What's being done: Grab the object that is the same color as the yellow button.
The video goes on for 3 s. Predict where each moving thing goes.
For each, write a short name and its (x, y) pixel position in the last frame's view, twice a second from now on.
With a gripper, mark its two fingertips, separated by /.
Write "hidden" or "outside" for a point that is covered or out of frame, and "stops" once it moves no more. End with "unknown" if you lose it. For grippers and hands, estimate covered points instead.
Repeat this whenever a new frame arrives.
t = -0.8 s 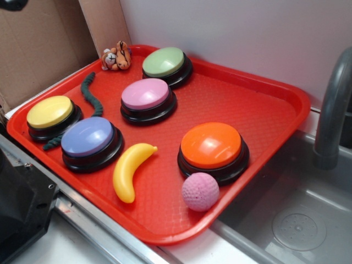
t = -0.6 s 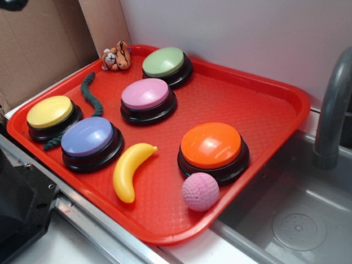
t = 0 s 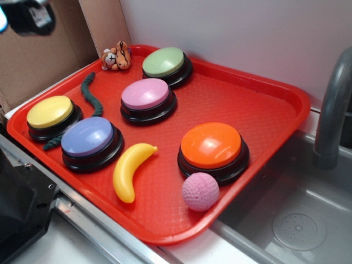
yellow toy banana: (129, 168) (129, 168) (129, 168) (129, 168) (129, 169) (126, 164) (119, 148)
robot's right gripper: (6, 35)/(43, 35) (56, 98)/(101, 99) (83, 160)/(130, 157) (104, 188)/(149, 183) (117, 194)/(160, 190) (115, 189)/(144, 185) (110, 132)/(140, 129)

